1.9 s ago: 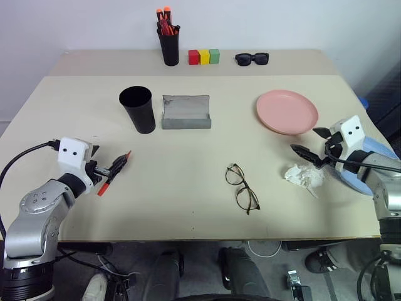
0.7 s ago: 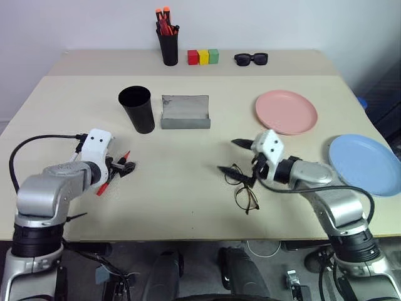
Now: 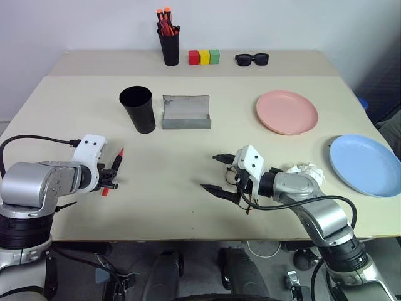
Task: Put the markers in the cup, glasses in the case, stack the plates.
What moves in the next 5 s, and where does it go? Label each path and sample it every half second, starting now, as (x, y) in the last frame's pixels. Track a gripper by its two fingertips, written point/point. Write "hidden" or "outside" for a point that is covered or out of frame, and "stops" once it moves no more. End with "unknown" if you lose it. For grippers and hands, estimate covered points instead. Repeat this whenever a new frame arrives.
red and black pen: (113, 172) (56, 65) (120, 59) (148, 81) (179, 99) (179, 99) (179, 99) (179, 101) (181, 81) (159, 53) (115, 48)
left gripper: (109, 172)/(116, 174) (58, 73)/(64, 72) (119, 63)/(125, 63) (113, 72)/(141, 71) (107, 70)/(137, 67) (136, 86)/(162, 85) (166, 102)/(188, 102) (172, 109)/(184, 109) (176, 94)/(183, 94) (157, 73)/(163, 73) (117, 74)/(124, 74)
right gripper: (200, 185)/(212, 157) (185, 137)/(205, 114) (179, 119)/(202, 98) (177, 117)/(201, 97) (175, 119)/(198, 98) (179, 118)/(202, 99) (183, 117)/(207, 100) (183, 118)/(207, 100) (184, 119)/(208, 101) (183, 120)/(206, 102) (177, 122)/(200, 104)

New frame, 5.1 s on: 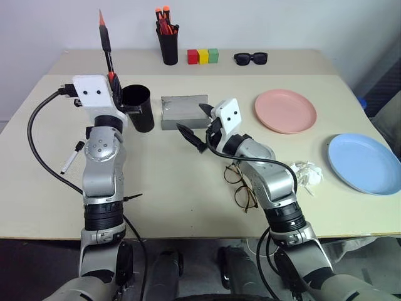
red and black pen: (107, 47) (128, 79) (142, 130) (155, 174) (155, 174) (153, 156) (137, 78) (111, 59) (126, 83) (133, 107) (134, 111)
left gripper: (109, 75)/(116, 74) (120, 103)/(127, 105) (125, 142)/(132, 149) (126, 166)/(141, 183) (153, 163)/(164, 179) (157, 146)/(165, 156) (135, 66)/(142, 69) (106, 50)/(113, 49) (113, 63)/(127, 62) (94, 85)/(120, 84) (63, 133)/(88, 132)
right gripper: (176, 123)/(199, 104) (187, 121)/(209, 102) (200, 122)/(221, 102) (202, 132)/(221, 110) (199, 150)/(215, 125) (195, 177)/(205, 146) (183, 151)/(200, 123) (165, 135)/(185, 108) (164, 136)/(184, 109) (169, 144)/(186, 116) (182, 159)/(194, 128)

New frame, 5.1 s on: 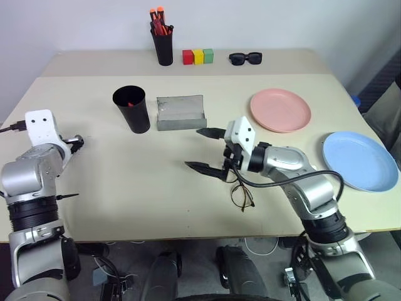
red and black pen: (134, 112) (134, 112) (142, 110) hidden hidden hidden (133, 112) (127, 116) (126, 116) (129, 115) (129, 115)
white marker with black cap: (68, 159) (68, 159) (43, 64) (126, 61) hidden hidden (139, 109) (135, 112) (133, 115) (137, 114) (137, 114)
black cup: (132, 109) (132, 109) (142, 107) (136, 108) (136, 108) (135, 109) (132, 109) (127, 111) (126, 112) (131, 111) (131, 111)
grey glasses case: (180, 114) (180, 114) (189, 112) (184, 112) (184, 112) (184, 112) (182, 113) (178, 117) (184, 132) (179, 158) (179, 158)
pink plate: (280, 110) (280, 110) (289, 113) (284, 111) (284, 111) (284, 111) (281, 110) (281, 110) (281, 110) (285, 111) (285, 111)
left gripper: (56, 143)/(81, 141) (68, 154)/(76, 156) (39, 63)/(45, 61) (120, 62)/(131, 61) (123, 66)/(151, 66) (169, 72)/(196, 79) (172, 114)/(189, 124) (176, 121)/(183, 126) (180, 145)/(185, 150) (179, 160)/(179, 178) (181, 170)/(183, 189)
right gripper: (184, 162)/(195, 131) (192, 166)/(202, 136) (187, 155)/(202, 126) (188, 117)/(212, 97) (189, 121)/(212, 101) (200, 126)/(221, 104) (217, 146)/(236, 121) (224, 163)/(240, 135) (227, 162)/(243, 135) (233, 182)/(246, 159) (236, 184)/(243, 171)

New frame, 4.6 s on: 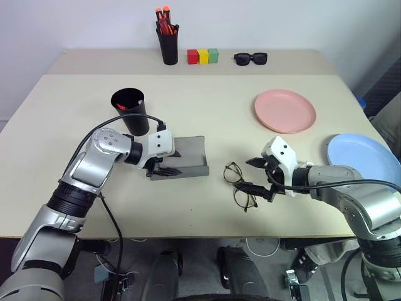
grey glasses case: (179, 158) (179, 158) (178, 158) (176, 159) (175, 159) (175, 159) (175, 159) (175, 162) (171, 175) (169, 186) (170, 189)
thin-framed eyeglasses: (239, 186) (241, 184) (233, 176) (211, 156) (186, 156) (174, 166) (174, 166) (175, 166) hidden hidden hidden
left gripper: (182, 156)/(182, 172) (181, 174)/(183, 193) (174, 184)/(178, 204) (159, 183)/(165, 202) (146, 182)/(155, 197) (144, 170)/(154, 182) (167, 133)/(170, 136) (181, 130)/(184, 133) (175, 154)/(178, 157) (177, 167)/(179, 169) (188, 163)/(190, 165)
right gripper: (232, 184)/(245, 162) (237, 185)/(243, 173) (231, 177)/(233, 172) (209, 158)/(212, 153) (186, 160)/(186, 151) (178, 170)/(177, 153) (189, 163)/(198, 137) (213, 175)/(224, 148) (227, 163)/(240, 139) (245, 143)/(257, 128) (265, 126)/(273, 120)

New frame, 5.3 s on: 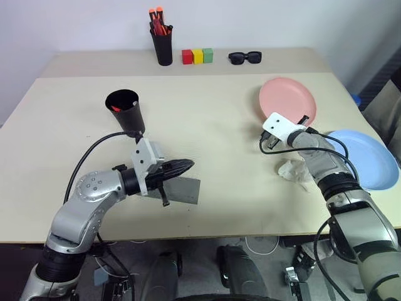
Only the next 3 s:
pink plate: (288, 103) (347, 127) (366, 149) (367, 162) stops
crumpled white tissue: (298, 173) (301, 174) (302, 174) (302, 174) (328, 170) (359, 162) (358, 165)
left gripper: (192, 161)/(195, 163) (215, 159)/(217, 162) (222, 163)/(223, 165) (221, 164)/(223, 167) (221, 163)/(223, 166) (206, 158)/(208, 160) (184, 150)/(186, 153)
right gripper: (269, 125)/(275, 119) (328, 155)/(333, 148) (327, 175)/(337, 163) (294, 184)/(313, 162) (327, 173)/(331, 168) (339, 155)/(350, 144) (315, 141)/(335, 123)

